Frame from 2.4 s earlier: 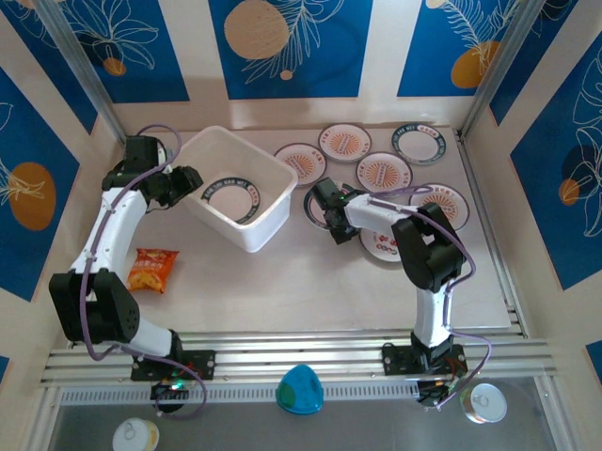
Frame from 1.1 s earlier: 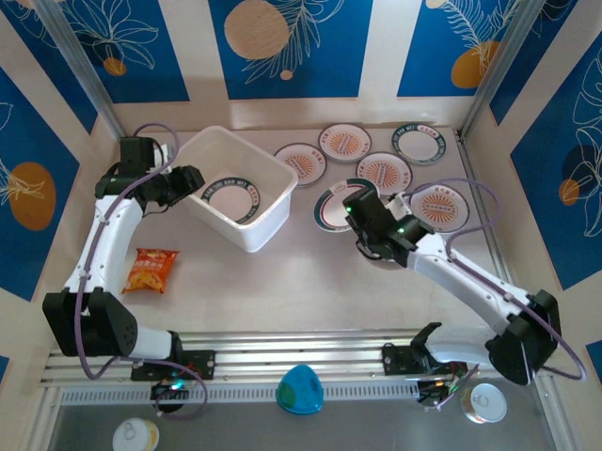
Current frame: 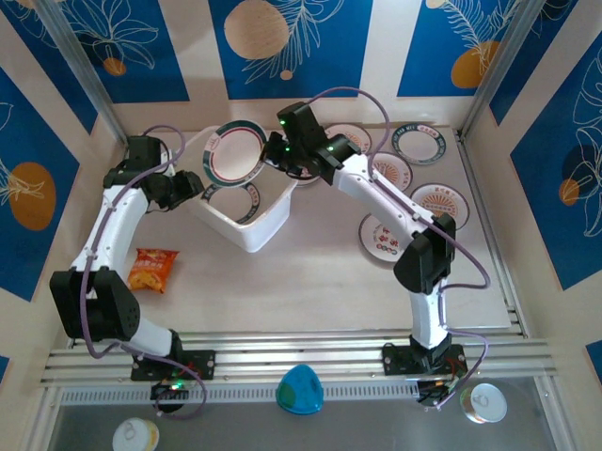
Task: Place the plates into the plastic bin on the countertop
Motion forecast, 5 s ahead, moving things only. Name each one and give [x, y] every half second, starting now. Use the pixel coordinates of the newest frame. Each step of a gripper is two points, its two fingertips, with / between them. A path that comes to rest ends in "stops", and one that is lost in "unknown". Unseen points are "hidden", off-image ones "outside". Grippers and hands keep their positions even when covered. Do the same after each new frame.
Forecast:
white plate with green and red rim: [235, 153] [235, 165] [236, 179] [236, 190] [233, 195] [231, 201] stops
robot's right gripper: [266, 154]/[267, 154] [258, 174]/[258, 174] [255, 190]/[256, 190] [255, 189]/[256, 190] [251, 198]/[252, 198] [244, 197]/[261, 204] [235, 171]/[258, 177] [307, 171]/[329, 178] [392, 245]/[406, 258] [411, 259]/[421, 274] [407, 250]/[416, 264]

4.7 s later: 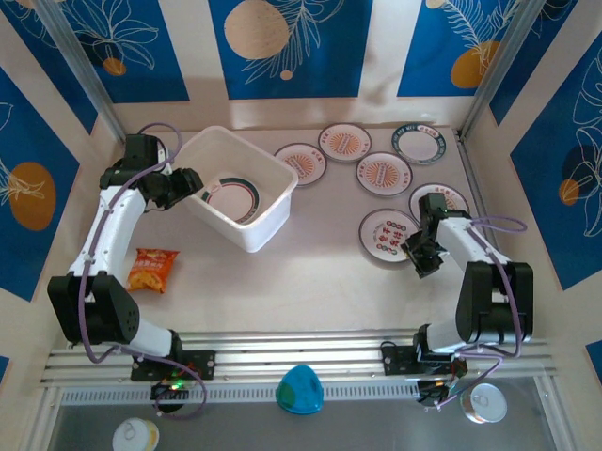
white plate with red characters: [390, 235] [390, 235] [389, 235] [388, 231] [388, 230] [390, 229] [356, 177] [288, 131] [236, 154] [230, 175] [234, 191]
robot's right gripper: [409, 257]/[419, 271] [402, 248]/[410, 261] [400, 252]/[405, 263] [399, 251]/[402, 257] [403, 253]/[405, 257] [412, 246]/[413, 248] [382, 185]/[383, 186] [315, 129]/[316, 129] [262, 154]/[263, 154] [258, 174]/[259, 174] [255, 196]/[256, 196]

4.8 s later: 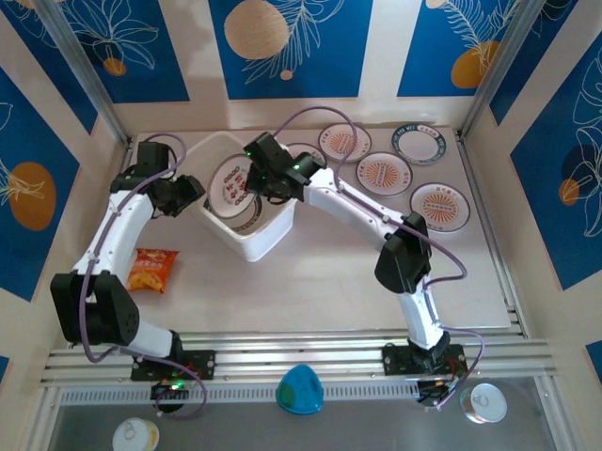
white plate with red characters: [233, 186] [236, 200] [234, 202] [234, 204] stops
robot's left gripper: [188, 203]/[201, 194] [182, 183]/[200, 171] [183, 184]/[202, 173] [184, 183]/[203, 173] [185, 188]/[204, 177] [184, 197]/[203, 186] [185, 206]/[206, 196] [186, 210]/[206, 201] stops
robot's right gripper: [258, 184]/[258, 184] [256, 201]/[257, 201] [252, 202]/[253, 202] [252, 205]/[255, 206] [243, 208]/[261, 216] [242, 186]/[263, 192] [313, 162]/[329, 170] [327, 176]/[338, 184] [317, 167]/[327, 174] [317, 175]/[325, 181] [317, 174]/[320, 176]

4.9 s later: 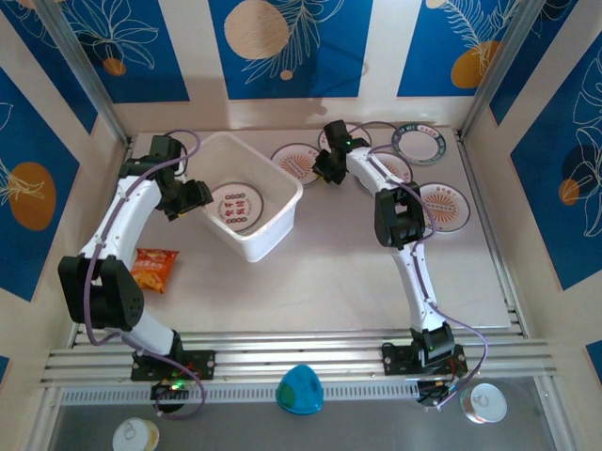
orange sunburst plate: [296, 164] [309, 155] [322, 146] [314, 146] [278, 160] [241, 173] [235, 186] [236, 200] [234, 205] stops
robot's left gripper: [186, 212]/[207, 203] [187, 212]/[207, 203] [188, 208]/[208, 199] [188, 202]/[209, 192] [179, 197]/[199, 185] [171, 195]/[191, 182] [179, 194]/[197, 182] [184, 189]/[202, 176] [183, 196]/[200, 183] [183, 197]/[200, 185] [180, 204]/[198, 192]
robot's right gripper: [317, 174]/[320, 176] [323, 170]/[324, 171] [338, 157]/[339, 157] [354, 141]/[354, 141] [280, 147]/[281, 147] [260, 183]/[260, 184] [262, 194]/[262, 194] [258, 203]/[259, 203] [255, 208]/[260, 213] [250, 207]/[262, 219] [251, 171]/[271, 183]

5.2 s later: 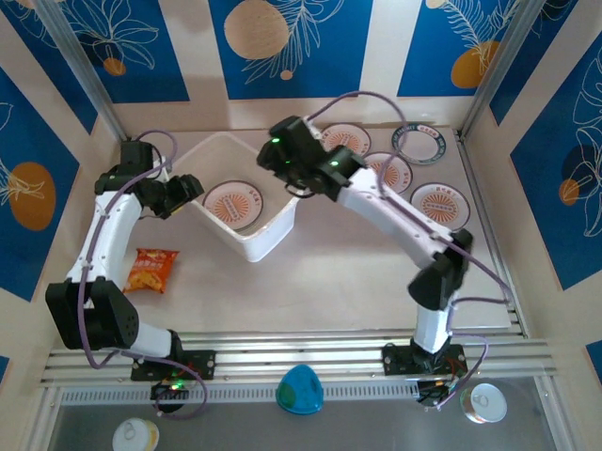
orange sunburst plate: [439, 208] [439, 208] [439, 208] [439, 208] [439, 208] [439, 207] [437, 207] [434, 206] [432, 206] [428, 206] [421, 207]
robot's left gripper: [182, 206]/[201, 193] [198, 210]/[218, 200] stops
robot's right gripper: [267, 157]/[287, 168] [381, 187]/[396, 202] [427, 211]/[436, 229] [441, 222]/[448, 240] [445, 222]/[451, 240] [439, 223]/[446, 239] [415, 220]/[424, 234] [382, 227]/[393, 240] [417, 214]/[426, 230] [437, 214]/[446, 229] [426, 220]/[438, 233]

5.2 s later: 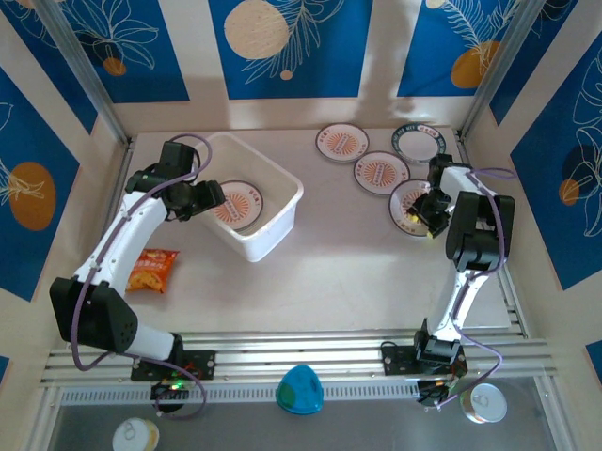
orange sunburst plate: [419, 208] [405, 214] [391, 221] [391, 222] [391, 222] [391, 222] [389, 220] [390, 219] [392, 213] [387, 191] [336, 166]
robot's left gripper: [197, 209]/[219, 200] [197, 209]/[220, 200] [197, 209]/[220, 199] [197, 208]/[220, 199] [198, 209]/[220, 200] [200, 212]/[223, 203] [201, 213]/[223, 203] [200, 212]/[222, 203] [199, 209]/[221, 199] [196, 205]/[219, 195] [183, 203]/[205, 192]
robot's right gripper: [415, 222]/[428, 234] [395, 230]/[410, 241] [404, 216]/[417, 229] [421, 233]/[432, 246] [415, 233]/[424, 244] [408, 237]/[415, 245] [410, 238]/[412, 240] [410, 234]/[411, 235] [419, 226]/[419, 226] [416, 216]/[416, 216] [371, 160]/[371, 161]

